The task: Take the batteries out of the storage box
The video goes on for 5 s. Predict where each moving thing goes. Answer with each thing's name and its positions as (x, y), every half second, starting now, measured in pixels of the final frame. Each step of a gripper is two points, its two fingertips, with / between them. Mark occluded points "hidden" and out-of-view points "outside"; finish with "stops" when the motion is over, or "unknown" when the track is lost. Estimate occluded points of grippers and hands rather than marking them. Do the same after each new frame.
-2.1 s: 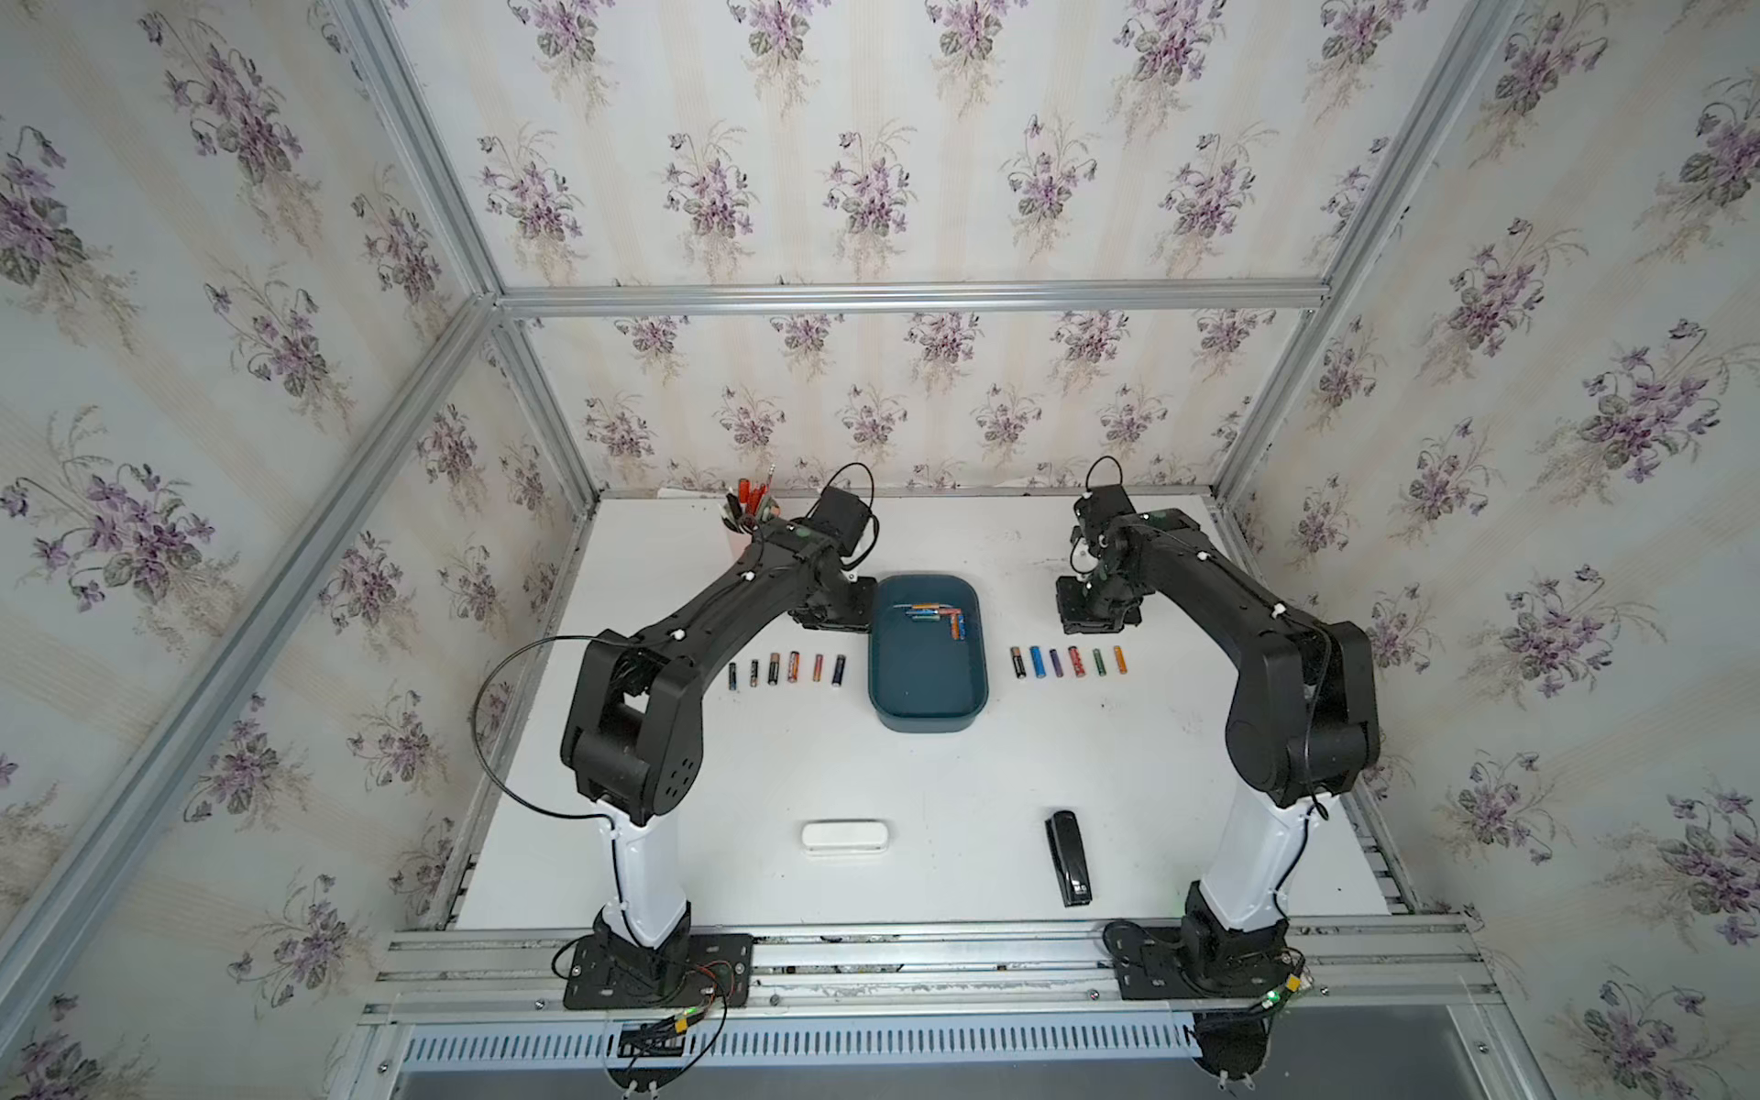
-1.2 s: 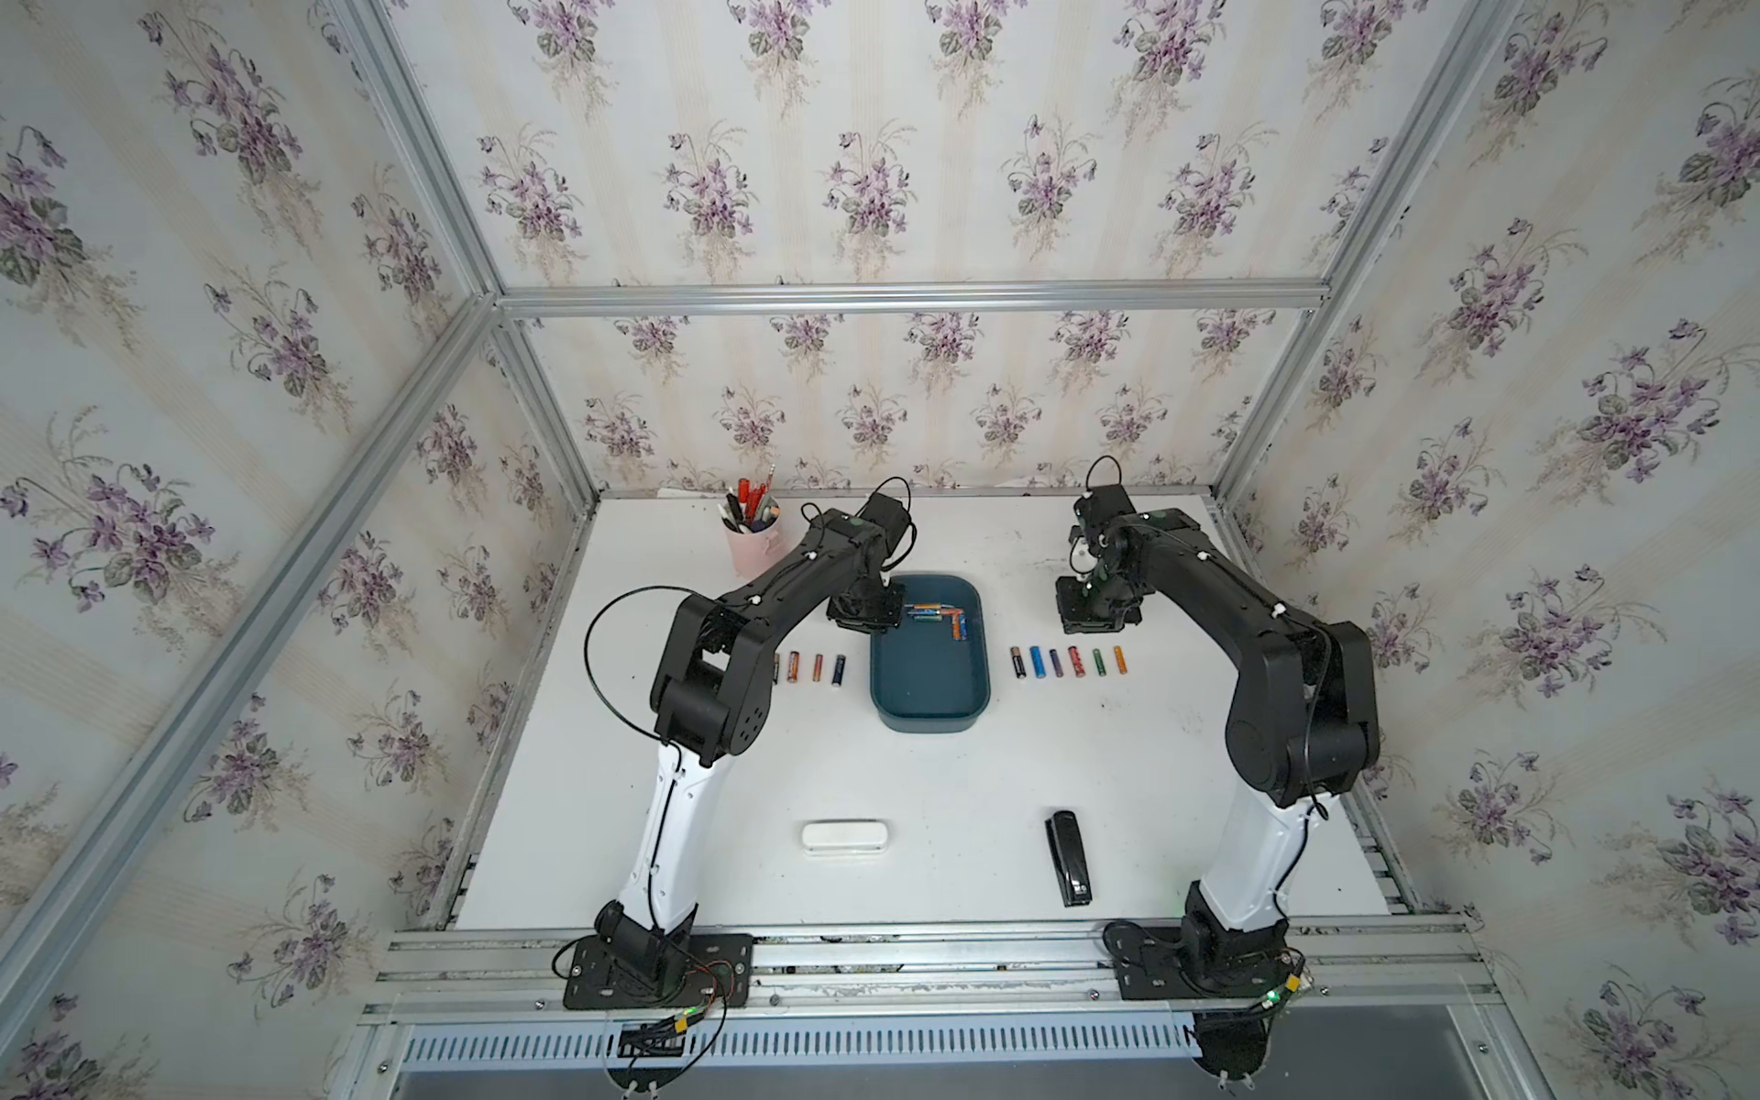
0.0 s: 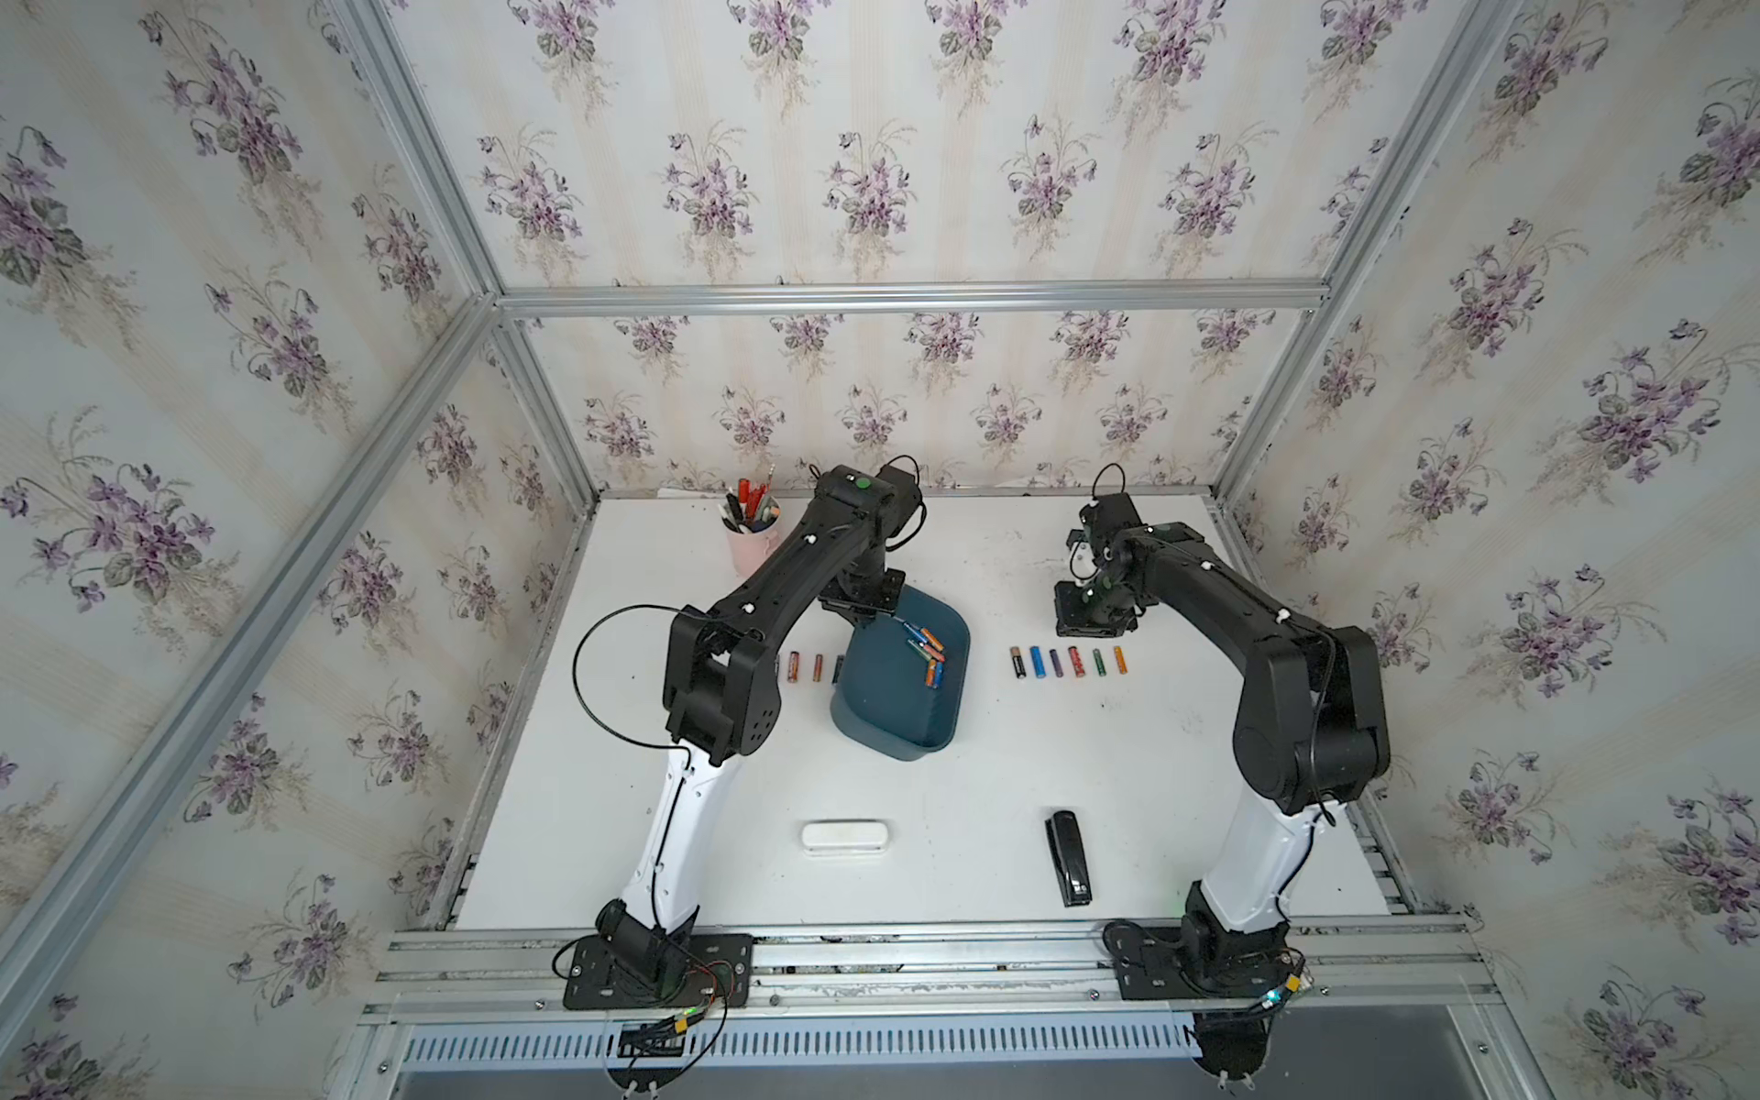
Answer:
blue battery: (916, 641) (948, 662) (941, 655) (935, 649) (932, 646) (932, 646) hidden hidden hidden hidden hidden
red battery: (932, 674) (968, 679) (962, 666) stops
green battery: (902, 627) (940, 653) (932, 649) (924, 645) (921, 643) (921, 643) hidden hidden hidden hidden (924, 643)
blue battery: (913, 632) (949, 652) (944, 647) (939, 642) (938, 641) (938, 641) hidden hidden hidden hidden (938, 641)
orange battery: (935, 646) (969, 657) (964, 650) (959, 643) (957, 641) (957, 641) (957, 641) hidden hidden (957, 641) (957, 641)
robot's left gripper: (861, 624)/(864, 625) (901, 657)/(904, 656) (885, 658)/(888, 657) (869, 660)/(887, 657) (855, 635)/(884, 630) (778, 650)/(810, 640) (769, 678)/(801, 667) (772, 680)/(804, 670) (779, 663)/(810, 653) stops
robot's right gripper: (1059, 631)/(1075, 632) (1076, 625)/(1092, 626) (1078, 619)/(1094, 620) (1077, 618)/(1092, 619) (981, 610)/(997, 607) (923, 633)/(938, 629) (914, 649)/(928, 643) (916, 650)/(928, 644) (923, 657)/(930, 654) (922, 645)/(928, 643) (956, 623)/(963, 622)

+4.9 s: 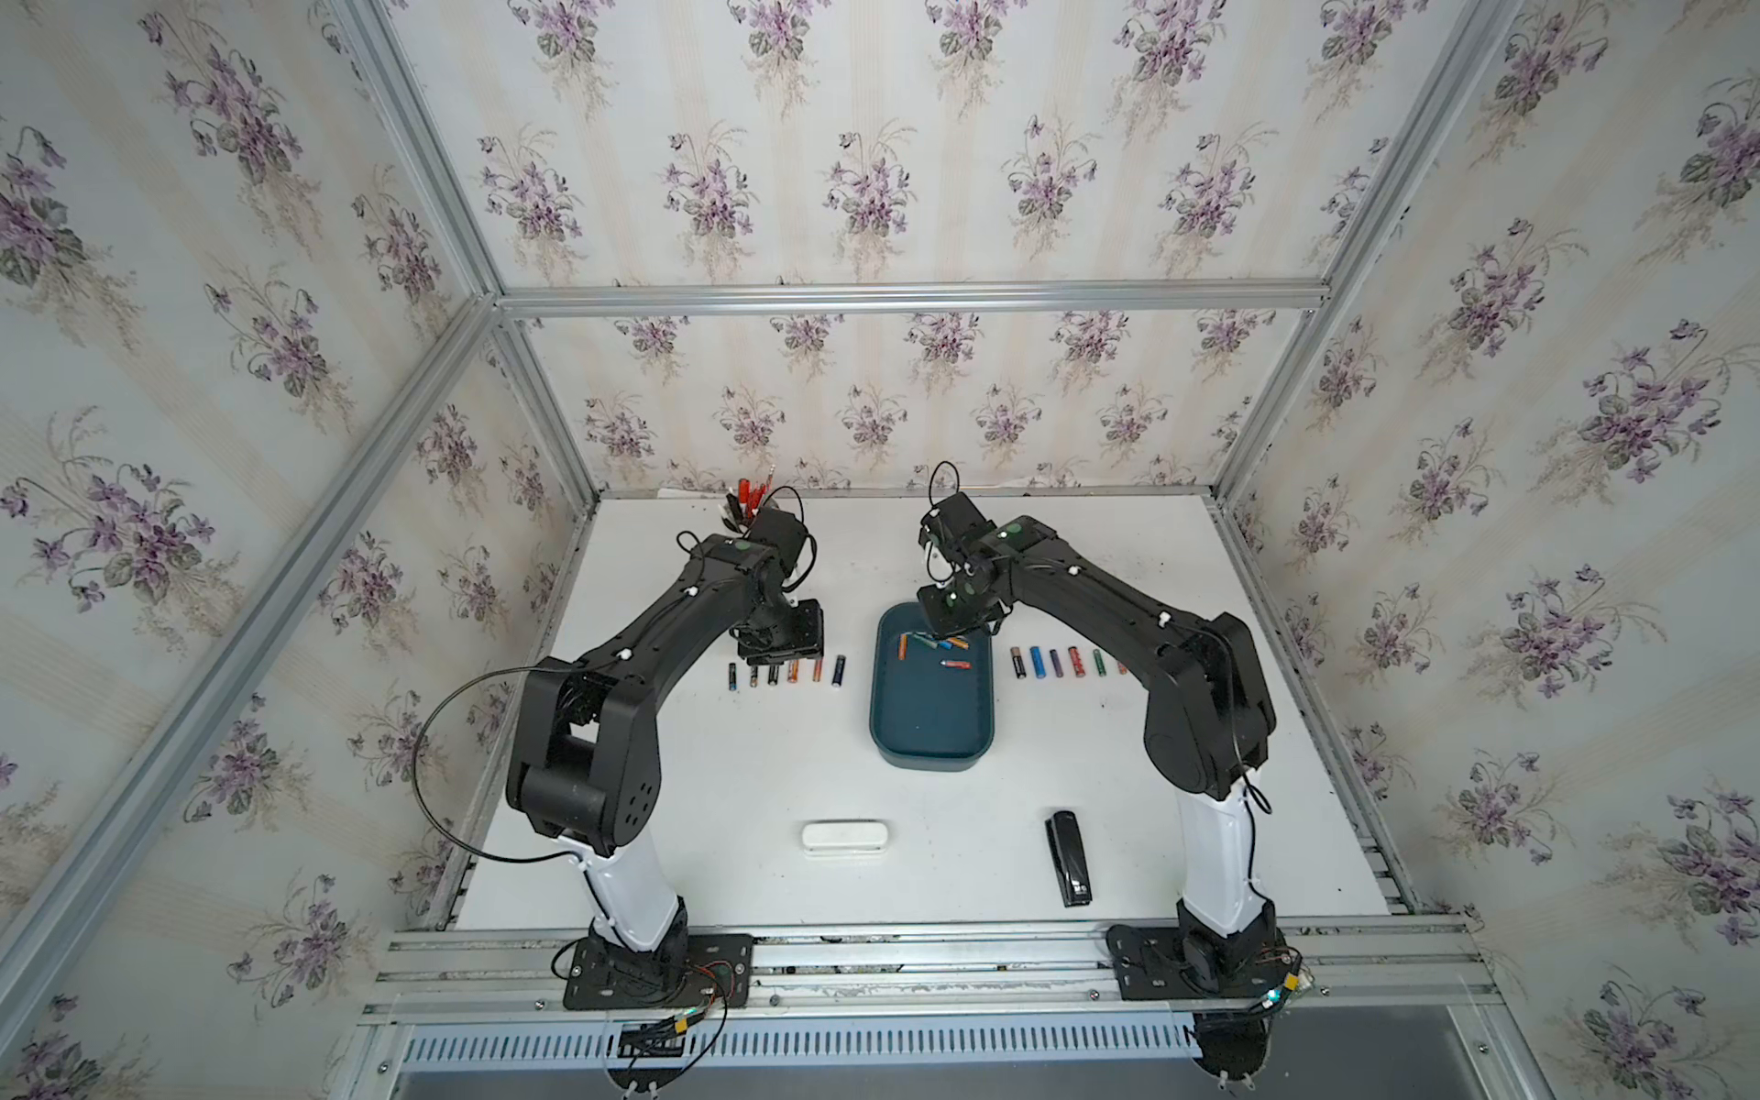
robot's left gripper: (784, 661)/(821, 655) (786, 660)/(822, 655) (788, 661)/(824, 656) (792, 661)/(829, 657) (796, 654)/(833, 651) (816, 635)/(854, 635) (878, 625)/(916, 633) (935, 631)/(968, 644) (947, 646)/(977, 657) (944, 656)/(971, 669) (943, 661)/(956, 668)
robot's right gripper: (936, 628)/(942, 627) (1025, 648)/(1032, 648) (1030, 706)/(1036, 706) (1027, 719)/(1034, 719) (1026, 718)/(1039, 719) (1020, 707)/(1035, 707) (1017, 693)/(1033, 693) (1043, 675)/(1060, 676) stops

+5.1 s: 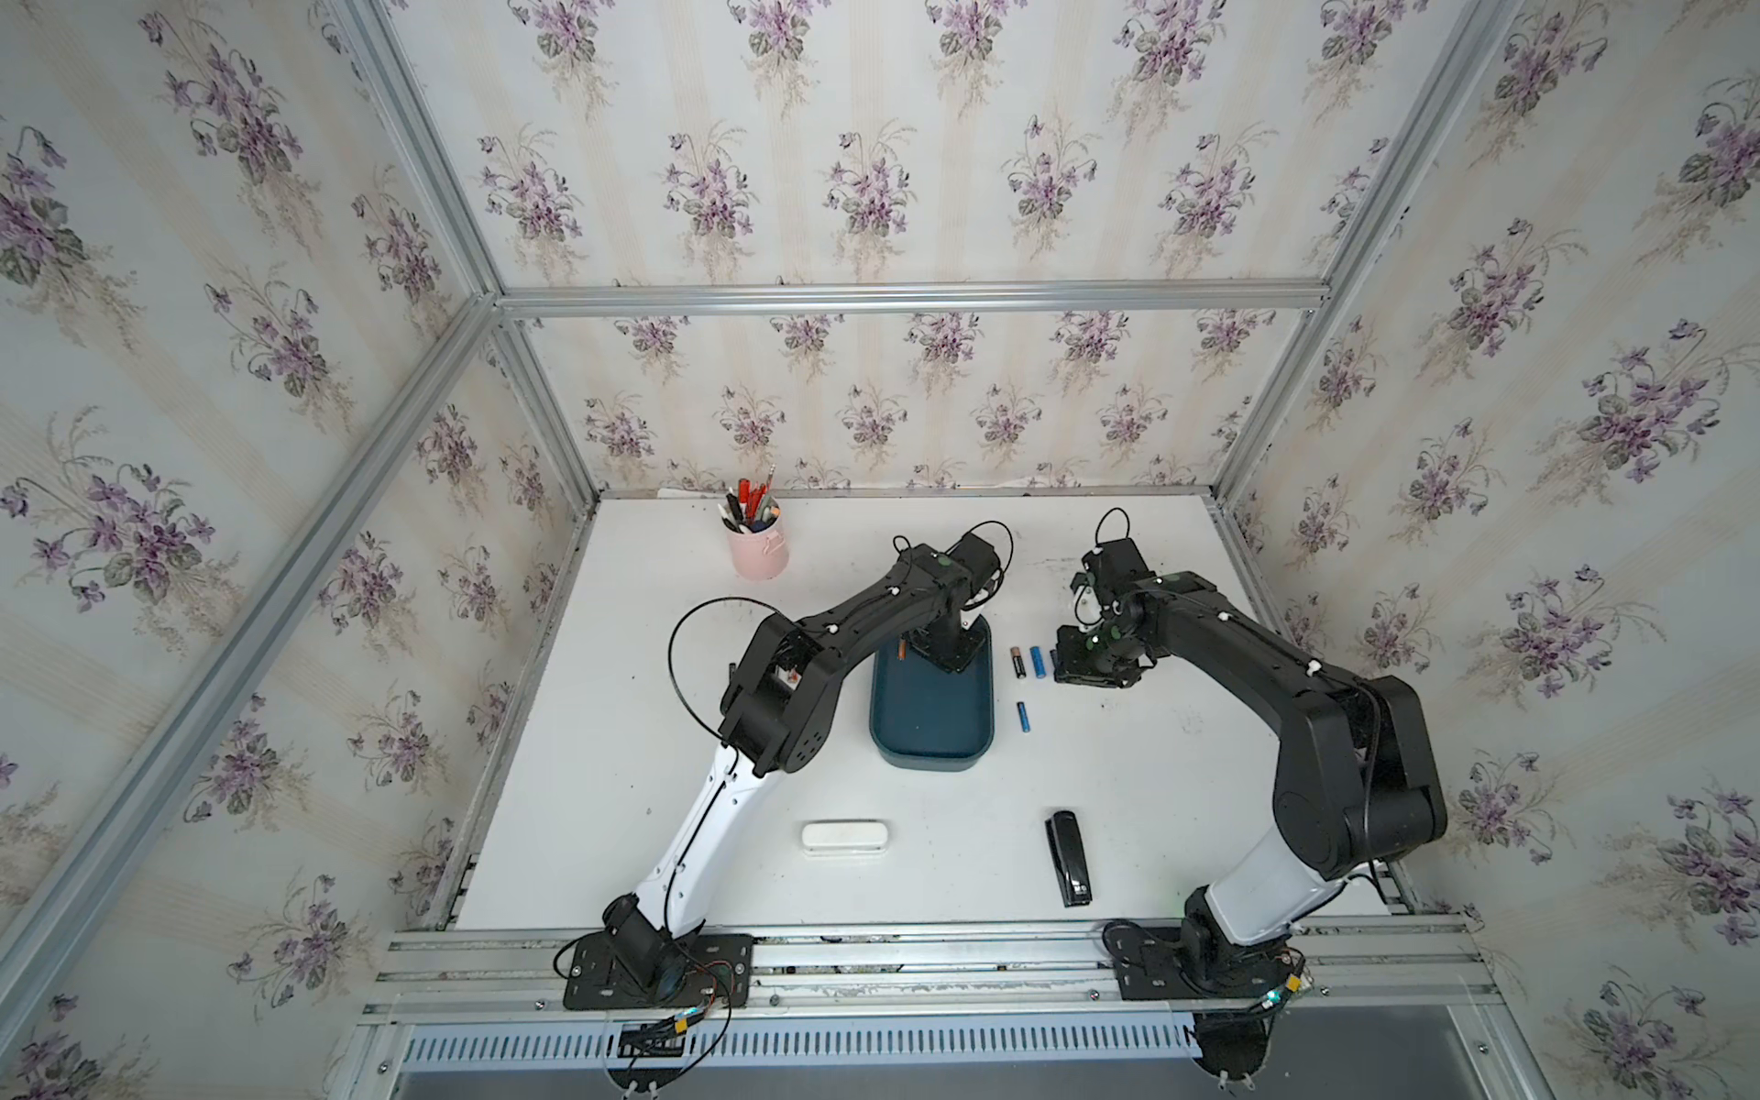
red battery: hidden hidden hidden hidden hidden (938, 665) (899, 659) (833, 712) stops
robot's left gripper: (942, 661)/(952, 667) (928, 668)/(941, 676) (941, 658)/(958, 669) (950, 658)/(962, 665) (956, 660)/(961, 662) (943, 662)/(948, 664) (912, 642)/(918, 642) (834, 711)/(840, 711) stops

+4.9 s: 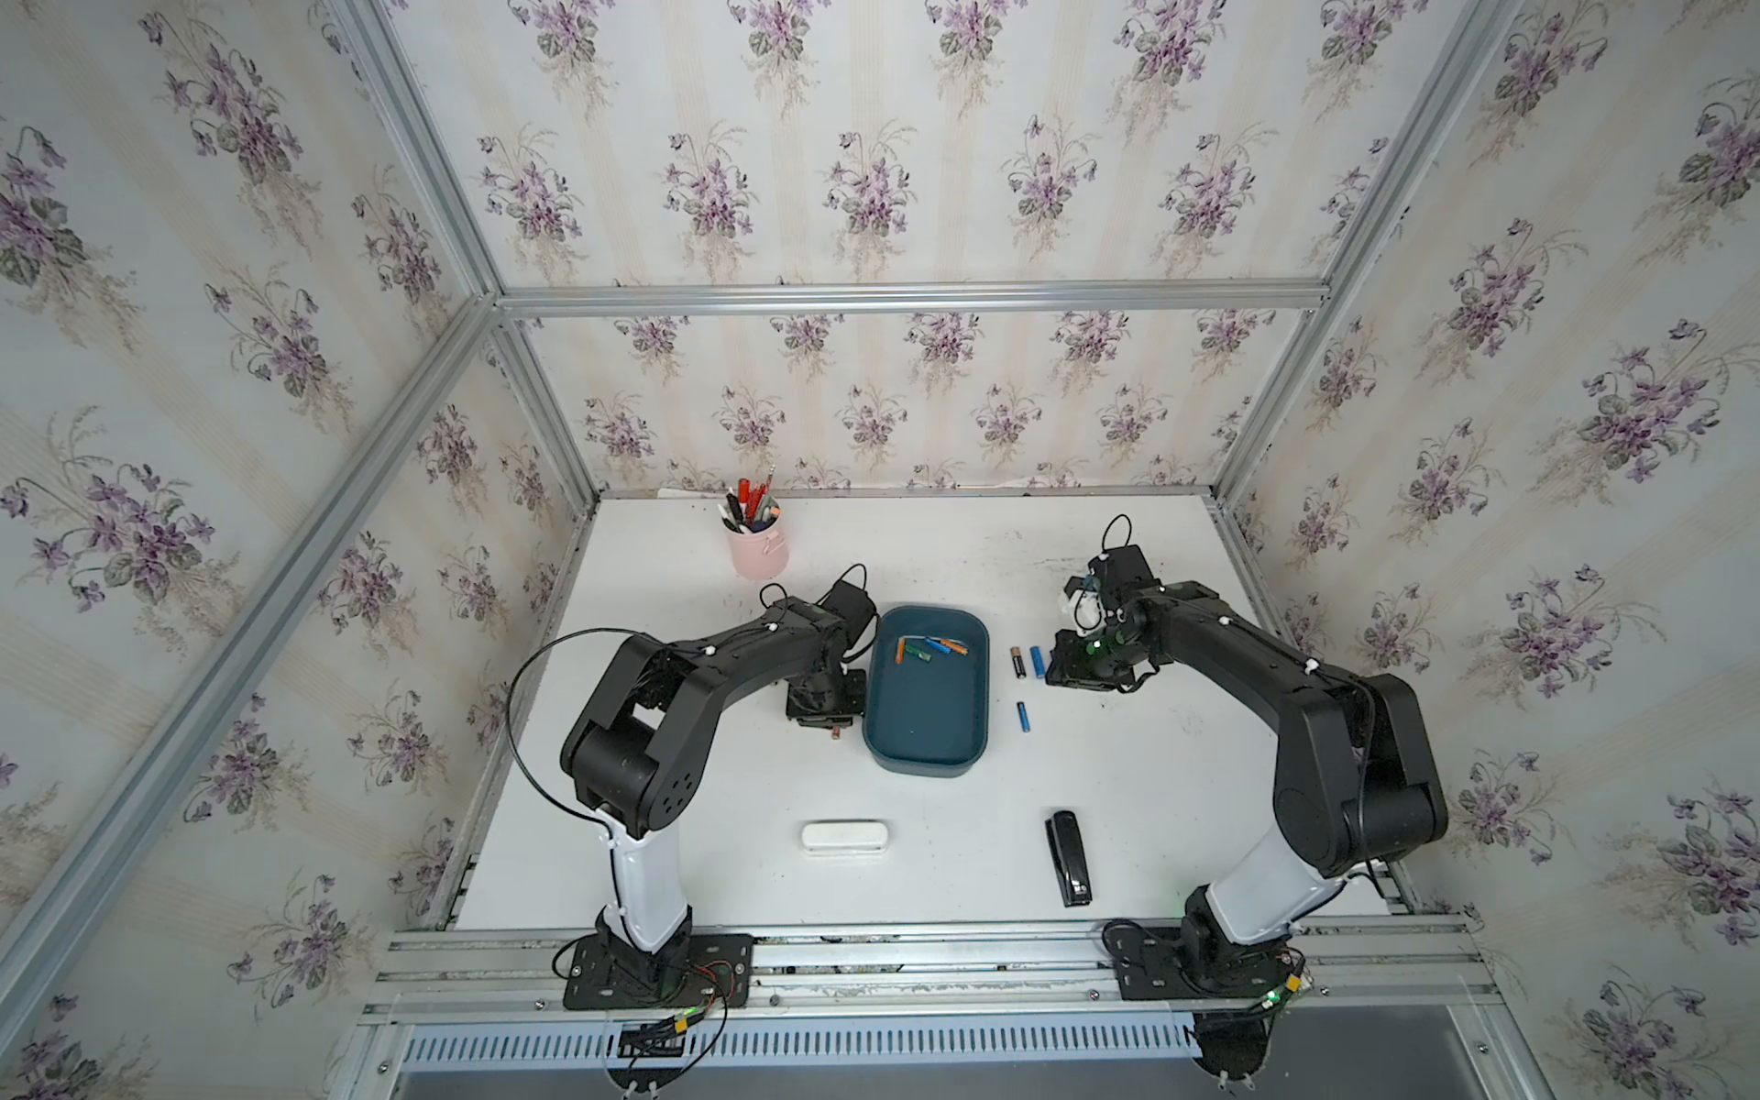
robot's left gripper: (832, 725)/(844, 725) (833, 693)/(849, 693) (849, 698)/(865, 698) (828, 702)/(846, 701) (789, 712)/(808, 710) (789, 714)/(807, 713) (790, 713)/(809, 711) (791, 706)/(810, 704) (796, 693)/(815, 692) stops
robot's right gripper: (1048, 680)/(1063, 681) (1031, 661)/(1046, 662) (989, 647)/(1004, 647) (942, 642)/(957, 639) (909, 639)/(923, 634) (915, 646)/(929, 640) (924, 659)/(935, 654) (926, 656)/(931, 653) (934, 655)/(940, 653) (1020, 663)/(1027, 663) (1052, 712)/(1058, 712)

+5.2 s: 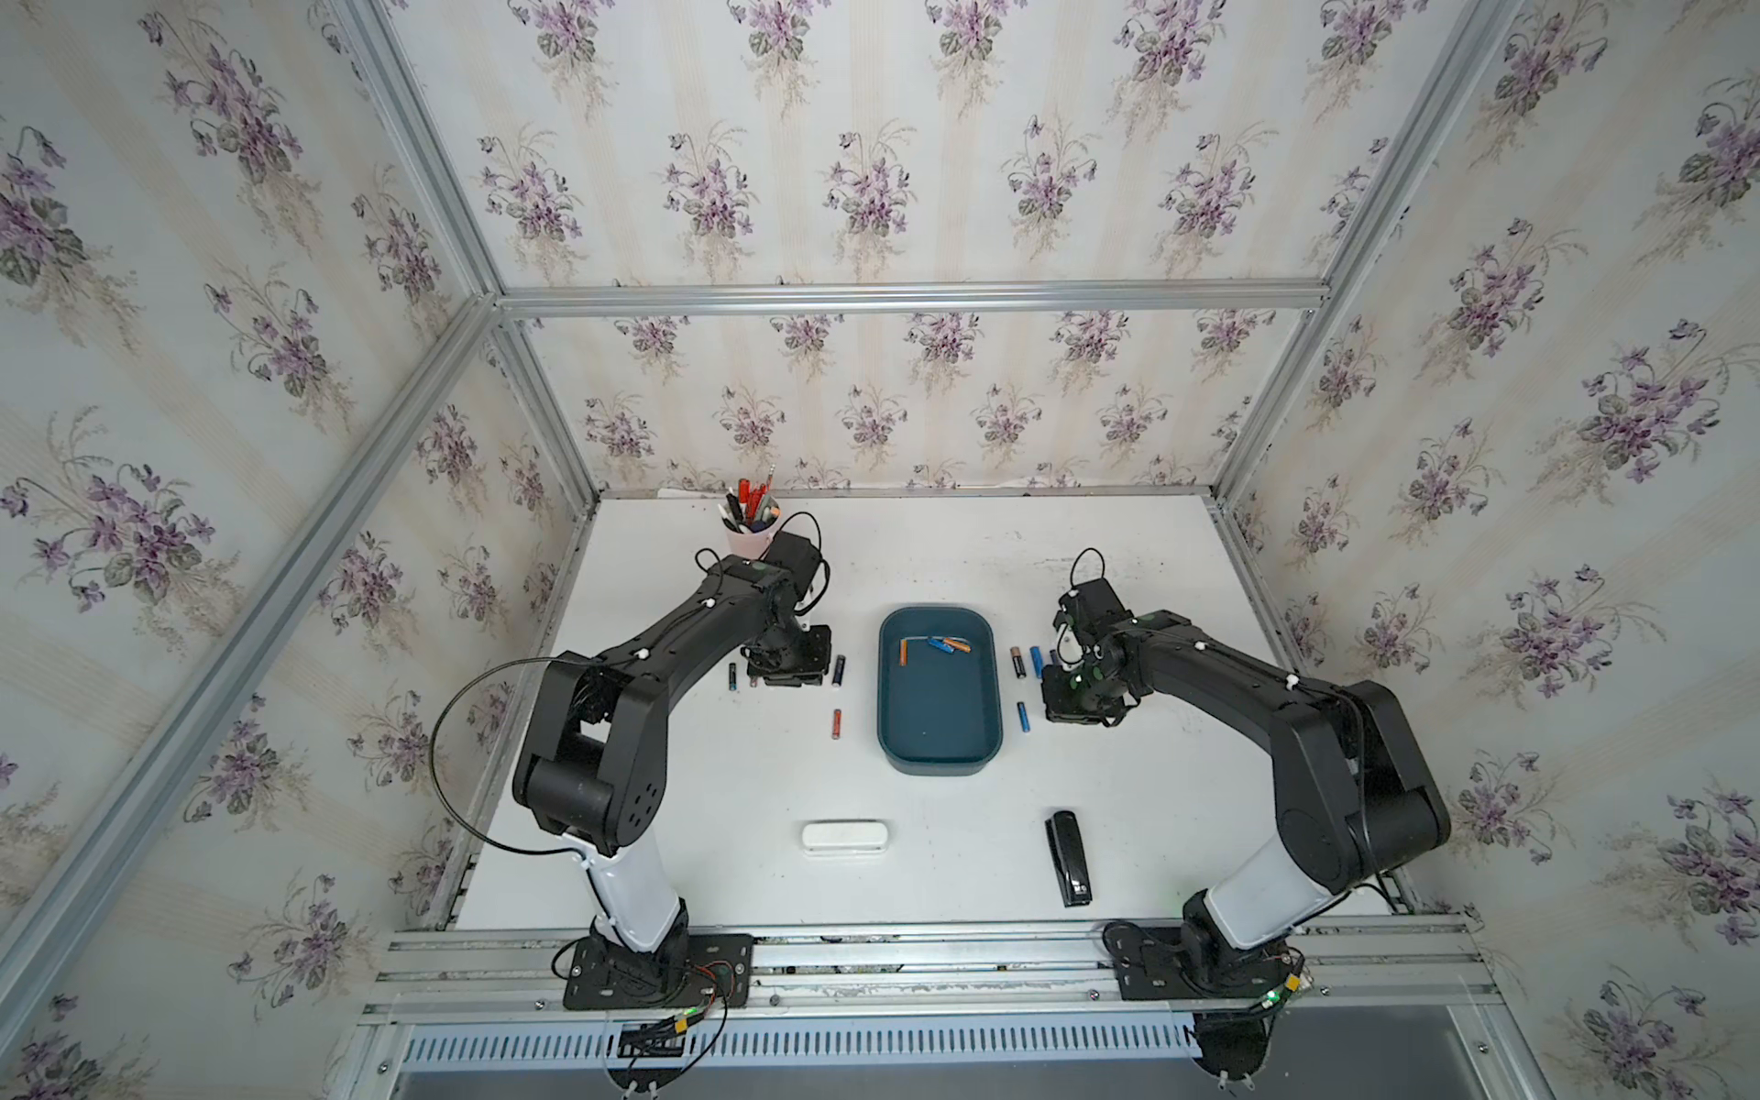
robot's left gripper: (801, 683)/(820, 682) (801, 688)/(820, 687) (801, 690)/(820, 688) (807, 683)/(827, 682) (838, 637)/(865, 641) (893, 624)/(919, 634) (891, 650)/(916, 661) (897, 654)/(919, 662) (900, 652)/(916, 659) (914, 661)/(923, 664) (921, 664)/(929, 666)
robot's right gripper: (1049, 716)/(1056, 716) (1047, 731)/(1054, 731) (1045, 726)/(1053, 726) (1043, 722)/(1060, 722) (1035, 684)/(1057, 684) (1042, 671)/(1064, 671) stops

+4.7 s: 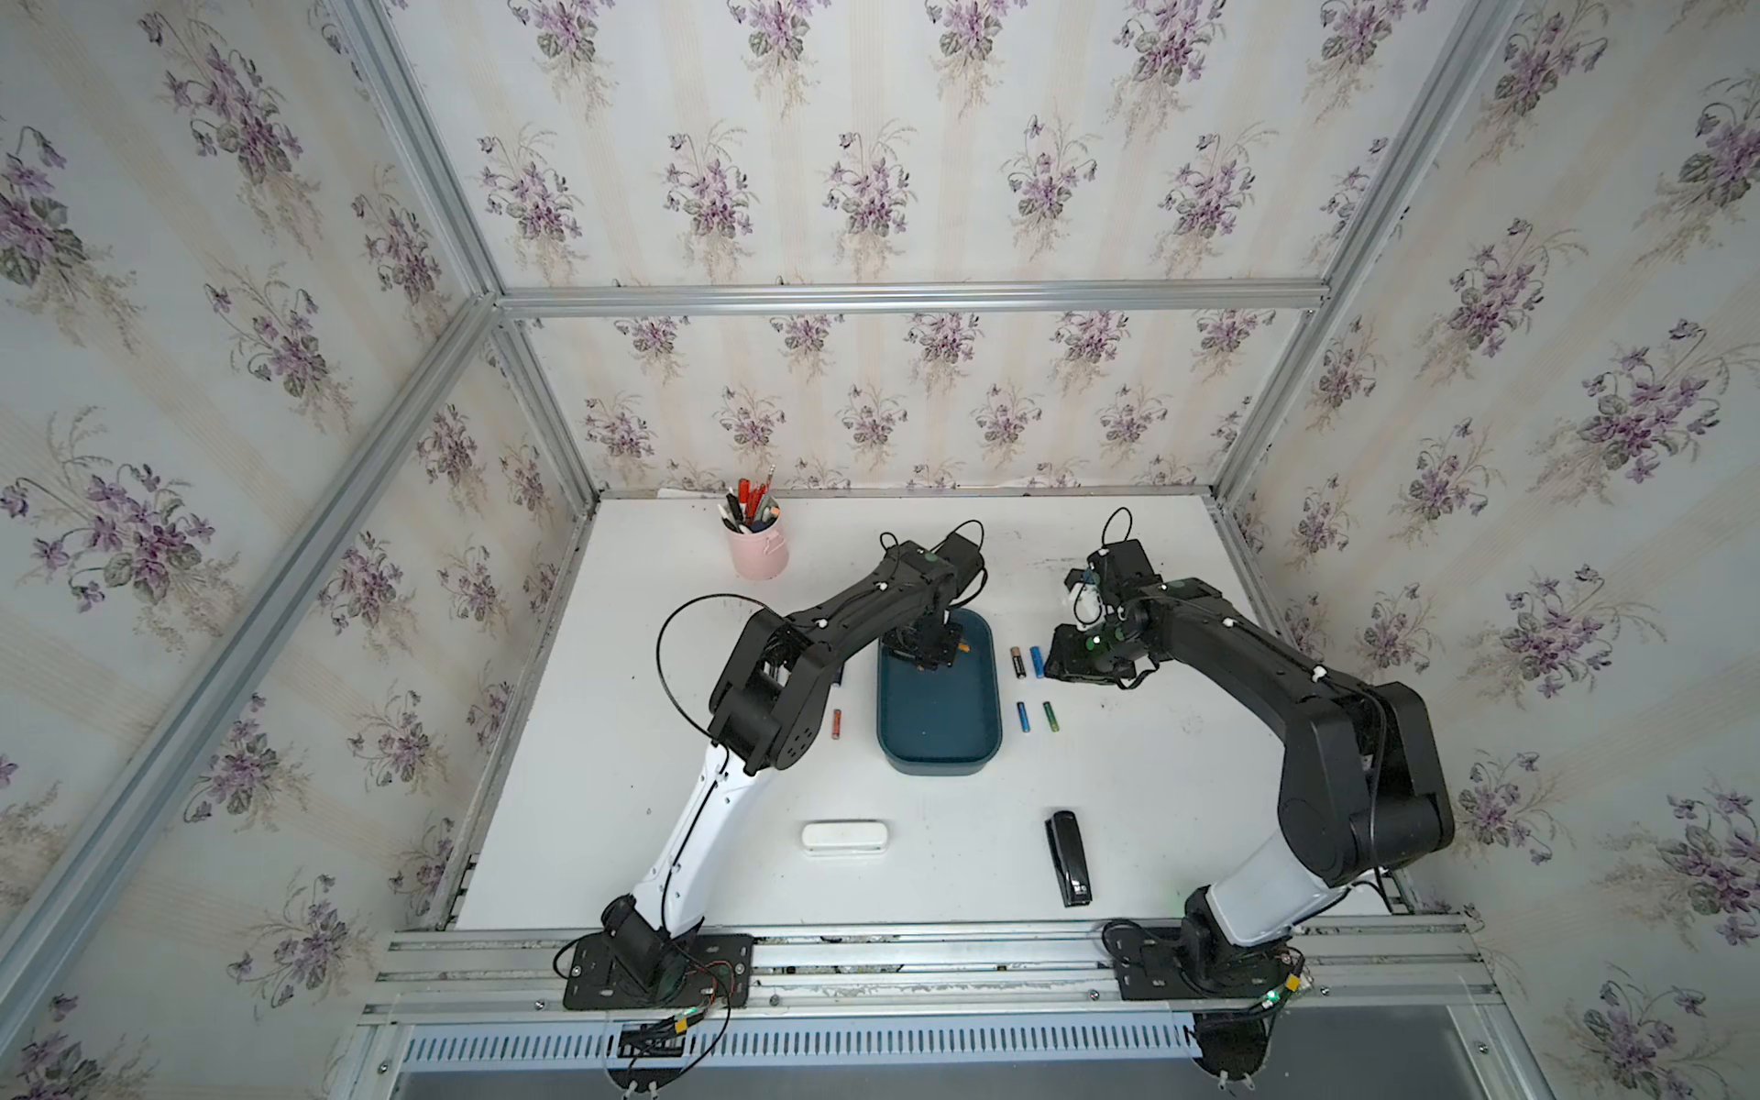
red battery: (836, 723) (836, 723) (836, 723) (836, 723) (825, 720) (806, 716) hidden hidden hidden (789, 720) (784, 718)
orange battery: hidden hidden hidden (875, 698) (862, 717) stops
robot's left gripper: (919, 663)/(929, 666) (924, 665)/(932, 667) (923, 654)/(931, 656) (869, 652)/(880, 653) (823, 669)/(850, 670) (798, 711)/(838, 714) (776, 708)/(805, 711) (790, 715)/(800, 715) (788, 728)/(797, 729) (782, 723)/(804, 723) (792, 700)/(826, 706)
robot's right gripper: (1046, 672)/(1067, 673) (1049, 674)/(1070, 676) (1046, 670)/(1066, 672) (1036, 663)/(1057, 664) stops

